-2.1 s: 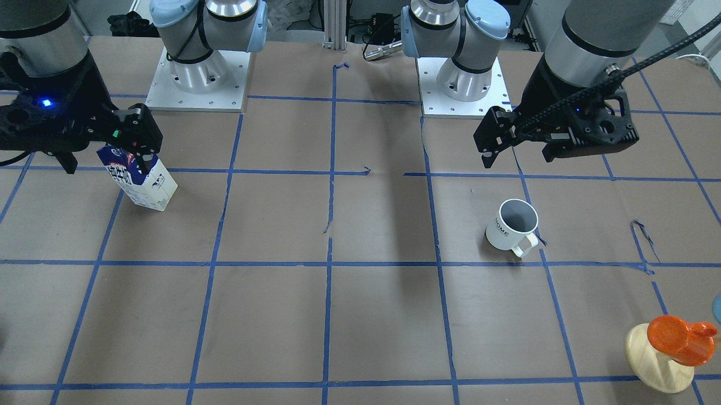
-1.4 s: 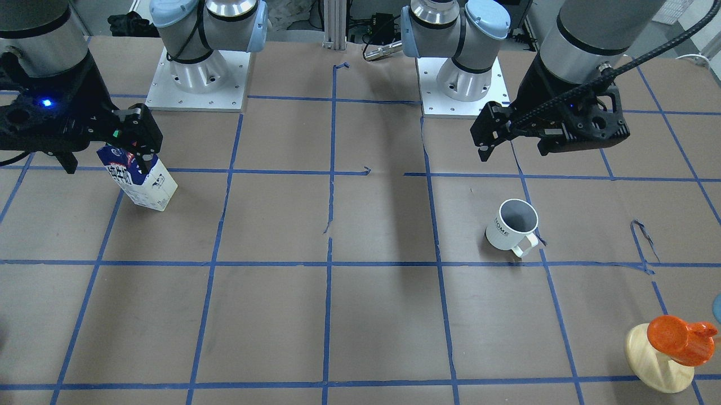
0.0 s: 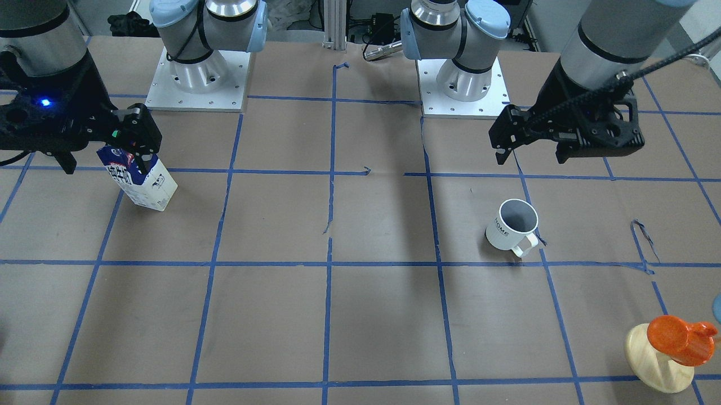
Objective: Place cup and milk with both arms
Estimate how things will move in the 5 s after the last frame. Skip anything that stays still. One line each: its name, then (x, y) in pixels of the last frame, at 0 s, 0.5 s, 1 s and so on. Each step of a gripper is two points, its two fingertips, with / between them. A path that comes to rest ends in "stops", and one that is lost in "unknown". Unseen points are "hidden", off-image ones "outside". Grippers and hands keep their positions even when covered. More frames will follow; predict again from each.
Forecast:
white mug: (513, 227) (513, 227) (513, 227) (512, 227) (509, 226) (507, 225) (455, 222) (392, 219) (346, 219) (343, 233) (339, 247)
robot's left gripper: (557, 160)/(503, 161) (570, 192)/(526, 195) (572, 201)/(533, 203) (557, 212)/(522, 213) (544, 216)/(519, 217) (530, 218)/(528, 218) (484, 215)/(482, 215) (401, 200)/(399, 200) (364, 208)/(362, 208) (355, 229)/(353, 230) (359, 234)/(345, 236)
robot's right gripper: (145, 170)/(75, 169) (145, 170)/(76, 169) (145, 170)/(76, 169) (145, 170)/(76, 169) (145, 170)/(76, 169) (145, 170)/(76, 169) (145, 170)/(76, 169) (141, 168)/(73, 167) (105, 152)/(42, 145) (110, 137)/(57, 128) (133, 139)/(89, 131)

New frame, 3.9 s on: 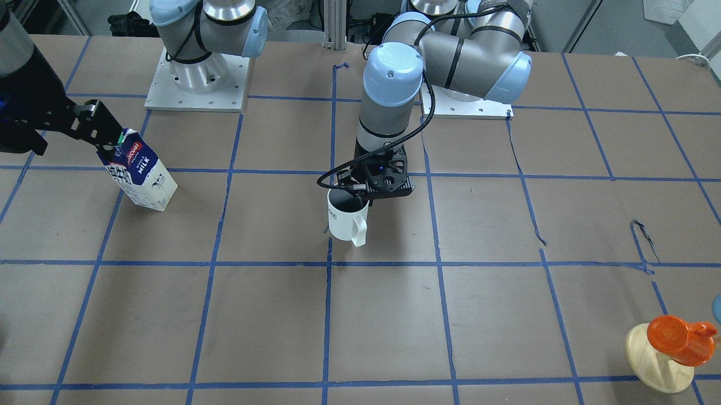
white mug: (347, 216) (343, 230) (340, 244) stops
blue and white milk carton: (139, 173) (139, 173) (139, 173) (139, 173) (139, 173) (139, 173) (134, 174) (128, 177) (127, 200) (148, 217) (204, 226)
robot's left gripper: (369, 201)/(367, 201) (355, 228)/(353, 228) (356, 234)/(349, 235) (379, 239)/(351, 243) (480, 225)/(435, 225) (520, 182)/(467, 181) (526, 169)/(471, 169) (529, 166)/(475, 166) (538, 152)/(484, 154) stops
robot's right gripper: (112, 157)/(48, 151) (107, 138)/(53, 129) (127, 138)/(81, 130) (138, 141)/(97, 133) (138, 143)/(100, 136) (137, 150)/(102, 143) (134, 151)/(108, 146) (123, 152)/(104, 148) (111, 161)/(91, 157) (141, 206)/(117, 207) (211, 224)/(187, 227)

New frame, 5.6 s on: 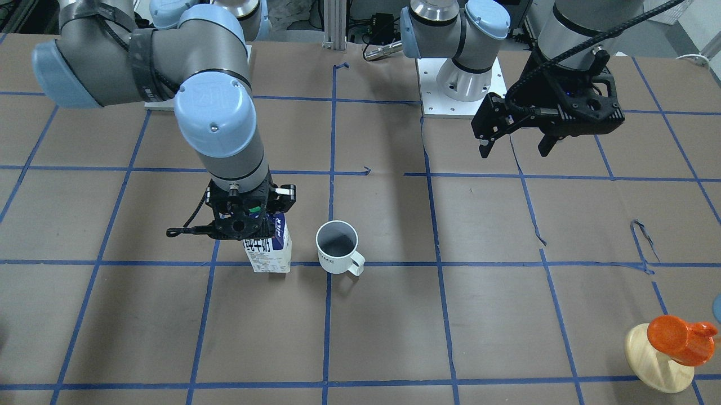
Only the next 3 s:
blue and white milk carton: (267, 236) (274, 236) (280, 235) stops
robot's right gripper: (270, 215)/(248, 215) (291, 216)/(271, 215) (292, 216)/(271, 215) (300, 211)/(251, 210) (256, 185)/(198, 184) (200, 154)/(138, 155) (192, 146)/(131, 147)

